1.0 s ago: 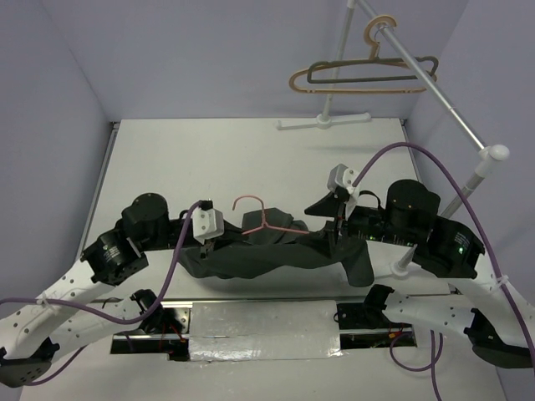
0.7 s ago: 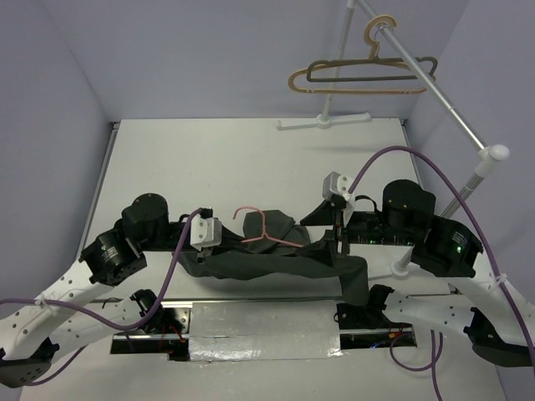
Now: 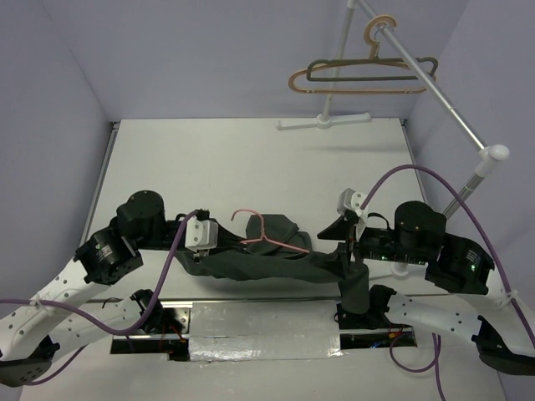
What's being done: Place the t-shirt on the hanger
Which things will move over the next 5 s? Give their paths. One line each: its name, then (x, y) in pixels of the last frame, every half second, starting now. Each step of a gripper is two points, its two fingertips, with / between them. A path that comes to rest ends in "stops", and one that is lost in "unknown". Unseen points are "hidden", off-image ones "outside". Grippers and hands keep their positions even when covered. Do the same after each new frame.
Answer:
dark green t-shirt: (276, 257) (277, 257) (282, 248) (308, 217) (333, 201) (329, 186) (312, 169) (321, 170) (334, 183) (344, 175) (360, 173)
pink wire hanger: (267, 245) (268, 243) (276, 211) (330, 169) (368, 153) (356, 133) (347, 101) (354, 105) (369, 127) (388, 125) (405, 120)
robot's left gripper: (247, 244)/(247, 244) (247, 242)/(247, 242) (240, 183)/(254, 219) (218, 175)/(246, 192) (218, 185)/(246, 197) (219, 189)/(246, 200) (220, 195)/(247, 206) (222, 199)/(249, 211) stops
robot's right gripper: (309, 261)/(315, 236) (310, 253)/(310, 251) (312, 237)/(312, 237) (338, 205)/(338, 205) (361, 189)/(361, 189) (343, 170)/(343, 170) (321, 141)/(321, 141) (334, 148)/(334, 148) (341, 162)/(341, 162) (361, 155)/(361, 155) (382, 150)/(382, 150)

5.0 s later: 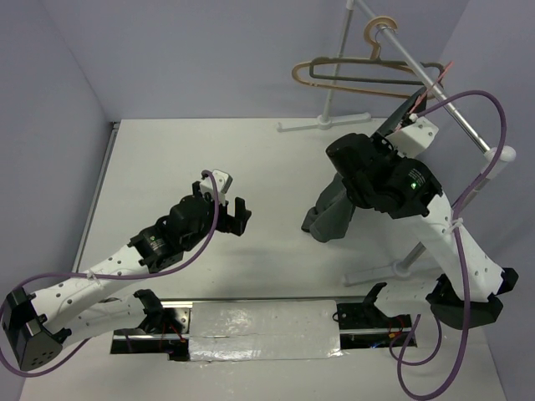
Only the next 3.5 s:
robot's left gripper: (223, 200)/(250, 211) (223, 201)/(249, 213) (223, 202)/(249, 213) (223, 202)/(249, 214) (222, 202)/(248, 213) (224, 200)/(249, 213) (217, 193)/(241, 208) (215, 197)/(239, 212)
robot's right gripper: (381, 151)/(381, 151) (382, 153)/(382, 153) (378, 157)/(378, 157) (368, 148)/(385, 159) (341, 140)/(368, 150) (311, 161)/(346, 161) (270, 212)/(295, 195) (261, 225)/(283, 203)

